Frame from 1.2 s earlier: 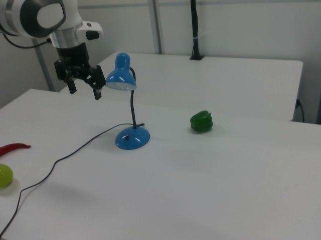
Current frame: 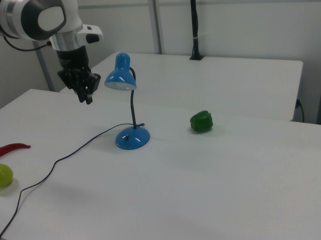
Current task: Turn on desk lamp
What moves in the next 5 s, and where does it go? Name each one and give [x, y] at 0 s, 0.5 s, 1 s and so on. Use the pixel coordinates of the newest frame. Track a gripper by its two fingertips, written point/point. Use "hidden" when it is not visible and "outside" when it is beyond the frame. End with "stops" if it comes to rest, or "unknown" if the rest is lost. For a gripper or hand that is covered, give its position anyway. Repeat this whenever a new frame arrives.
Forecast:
robot gripper: [82, 102]/[89, 104] [84, 108]/[90, 109] [87, 114]/[91, 114] [92, 119]/[95, 119] [100, 122]/[102, 123] [108, 126]/[110, 126] [115, 132]/[117, 132] [119, 134]/[121, 135] [123, 136]/[125, 137] [126, 137]/[128, 138] [127, 137]/[129, 138]

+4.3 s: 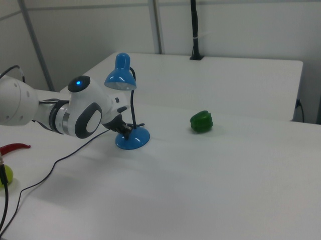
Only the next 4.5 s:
robot gripper: [126, 137]/[128, 138] [126, 137]/[128, 138] [127, 137]/[129, 138] [127, 137]/[129, 138] [127, 137]/[129, 138] [126, 138]/[128, 139] [113, 142]/[119, 144] [92, 147]/[104, 151] [82, 122]/[101, 127] [74, 102]/[98, 109]

